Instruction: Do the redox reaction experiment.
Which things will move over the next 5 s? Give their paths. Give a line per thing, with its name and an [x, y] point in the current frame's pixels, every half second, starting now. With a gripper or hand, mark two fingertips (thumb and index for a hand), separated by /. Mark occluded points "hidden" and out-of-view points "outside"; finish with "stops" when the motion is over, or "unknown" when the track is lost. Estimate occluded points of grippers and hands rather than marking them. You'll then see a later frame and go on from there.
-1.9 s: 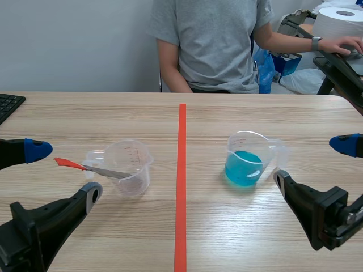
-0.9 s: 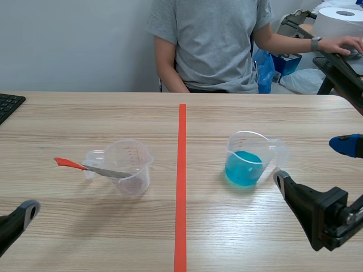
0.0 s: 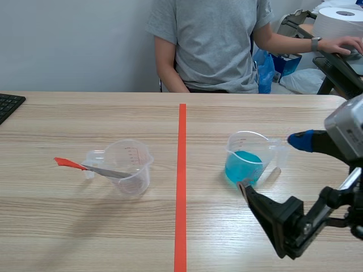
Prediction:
metal strip with red tab: [95, 169] [95, 169] [95, 169] [96, 169] [96, 168] hidden [116, 152] [122, 135] [133, 107] [171, 97] [225, 85]
hand (bare wrist) on the left: outside [196, 0]/[204, 0] [177, 0]/[184, 0] outside outside outside outside outside outside outside outside
robot's right gripper: [242, 184]/[288, 144] [148, 195]/[195, 134] [80, 187]/[130, 121] [59, 181]/[103, 125] [64, 165]/[97, 124] [79, 149]/[87, 140] [93, 143]/[94, 142] [109, 87]/[110, 86] [116, 48]/[118, 46] [167, 42]/[168, 41] [233, 24]/[234, 23]

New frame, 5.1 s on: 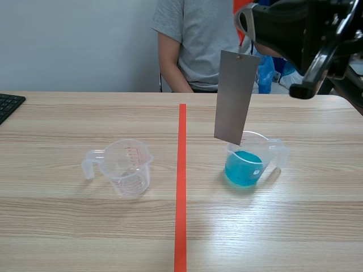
metal strip with red tab: [236, 82] [275, 82] [287, 75] [286, 49] [272, 59] [266, 63] stops
hand (bare wrist) on the left: outside outside outside outside outside outside outside outside [329, 39]/[338, 44] [356, 49]/[358, 53] [349, 40]/[358, 43]
hand (wristwatch) on the right: outside outside [344, 50]/[357, 50] [346, 52]/[358, 54] [345, 52]/[357, 55] [345, 53]/[358, 56] [344, 54]/[358, 55] [339, 47]/[352, 49] [334, 41]/[345, 42] [343, 43]/[355, 44] outside
robot's left gripper: outside outside outside outside outside outside outside outside [34, 162]/[34, 162] [126, 147]/[126, 147] [171, 132]/[171, 132]
robot's right gripper: [243, 19]/[245, 18] [288, 25]/[289, 23] [306, 14]/[307, 13] outside outside [283, 1]/outside stops

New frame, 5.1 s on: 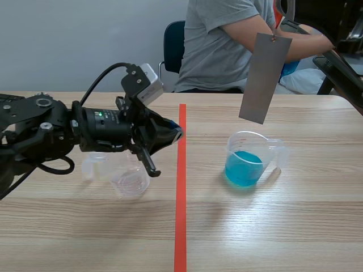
metal strip with red tab: [267, 64] [267, 64] [267, 64] [267, 64] [267, 64] [267, 64] [266, 64] [265, 63] [266, 64] [266, 64] [266, 77]
hand (bare wrist) on the left: [346, 37]/[357, 40] [362, 49]/[362, 53] [362, 54]/[362, 60] [362, 57]/[362, 64] [362, 56]/[362, 66] [362, 71]/[361, 86] [362, 77]/[355, 88] [357, 77]/[346, 87] [348, 62]/[338, 72] [351, 51]/[352, 59] outside
hand (wristwatch) on the right: outside outside [346, 45]/[357, 45] [346, 45]/[357, 45] [346, 45]/[357, 45] [344, 45]/[356, 45] [339, 44]/[351, 44] [334, 44]/[347, 43] [333, 42]/[346, 42] [332, 42]/[346, 42] outside
robot's left gripper: [178, 130]/[178, 130] [204, 119]/[204, 119] [216, 119]/[216, 119] [223, 114]/[223, 114] [221, 112]/[221, 112] [221, 112]/[221, 112] [176, 118]/[176, 118] [21, 162]/[21, 162] outside outside outside
robot's right gripper: [283, 2]/[284, 1] [283, 2]/[284, 1] [283, 2]/[284, 1] [283, 2]/[284, 1] [283, 2]/[284, 1] [283, 2]/[284, 1] [283, 2]/[284, 1] outside [282, 1]/[283, 0] [282, 1]/[283, 0] [282, 12]/[283, 11]

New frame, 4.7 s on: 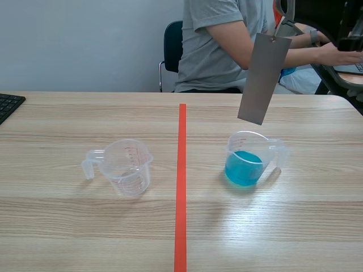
metal strip with red tab: [267, 65] [266, 85] [265, 104] [261, 119] [256, 134] [256, 134] [256, 134] [260, 131] [267, 118] [274, 90] [275, 79]
hand (bare wrist) on the left: [356, 50]/[362, 56] outside outside outside [335, 52]/[347, 56] [335, 52]/[347, 56] [335, 52]/[347, 56] [335, 49]/[347, 54] [338, 42]/[348, 49] [338, 48]/[348, 54] [334, 48]/[345, 55]
hand (wristwatch) on the right: [332, 42]/[346, 42] outside outside outside [347, 43]/[362, 45] [347, 43]/[362, 45] [347, 43]/[362, 45] [346, 43]/[360, 44] [343, 42]/[356, 43] outside outside
robot's right gripper: [282, 3]/[283, 2] [279, 29]/[280, 28] [275, 59]/[276, 59] [266, 97]/[267, 96] [263, 100]/[264, 99] [263, 100]/[264, 99] [263, 100]/[264, 99] [268, 99]/[268, 98] [273, 76]/[274, 75] [286, 39]/[287, 39] [291, 12]/[292, 11]

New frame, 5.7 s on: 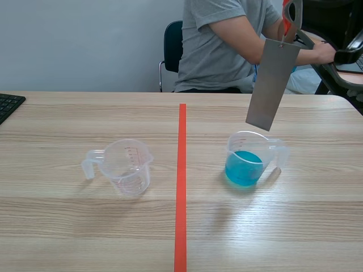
robot's left gripper: outside [35, 150]/[35, 150] [124, 122]/[124, 122] [178, 118]/[178, 118] [213, 107]/[213, 107] [231, 117]/[231, 117] [231, 117]/[231, 117] [231, 117]/[231, 117] [231, 116]/[231, 116] [177, 112]/[177, 112] [57, 157]/[57, 157]

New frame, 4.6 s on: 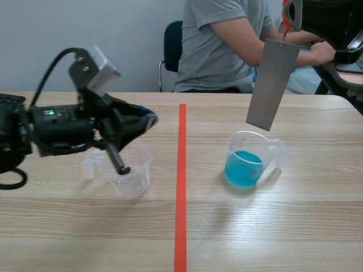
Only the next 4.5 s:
metal strip with red tab: [275, 70] [270, 76] [266, 92] [261, 112] [252, 133] [252, 133] [252, 133] [252, 128] [256, 105] [265, 75]
hand (bare wrist) on the left: [328, 41]/[339, 51] [329, 48]/[340, 56] outside [335, 42]/[344, 52] [341, 49]/[349, 56] [346, 49]/[352, 56] [349, 49]/[353, 57] [348, 50]/[353, 57] outside outside
hand (wristwatch) on the right: [326, 41]/[338, 39] outside outside [346, 39]/[360, 39] [353, 42]/[362, 37] [353, 42]/[362, 37] [353, 42]/[362, 37] [353, 42]/[362, 38] [353, 42]/[362, 39] outside
robot's left gripper: [152, 115]/[152, 115] [36, 177]/[36, 177] outside outside stops
robot's right gripper: [290, 10]/[292, 9] [285, 21]/[286, 20] [277, 45]/[278, 44] [268, 73]/[269, 72] [255, 98]/[256, 98] [255, 98]/[256, 98] [255, 98]/[256, 98] [255, 98]/[256, 97] [260, 70]/[261, 69] [276, 24]/[277, 23]

